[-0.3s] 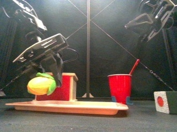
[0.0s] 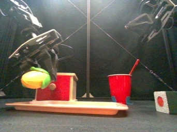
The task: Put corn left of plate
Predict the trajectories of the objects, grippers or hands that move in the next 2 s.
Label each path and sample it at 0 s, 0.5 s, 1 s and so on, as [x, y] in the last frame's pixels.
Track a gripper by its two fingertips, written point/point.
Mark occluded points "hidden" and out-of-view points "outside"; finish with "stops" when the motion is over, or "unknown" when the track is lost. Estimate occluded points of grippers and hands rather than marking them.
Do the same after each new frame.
yellow toy corn with green husk: [36, 79] [14, 82] [2, 89] [3, 95] [4, 96]
left gripper: [54, 81]/[34, 77] [25, 86]/[12, 82] [9, 91]/[0, 86] [11, 89]/[0, 84] [12, 84]/[0, 78]

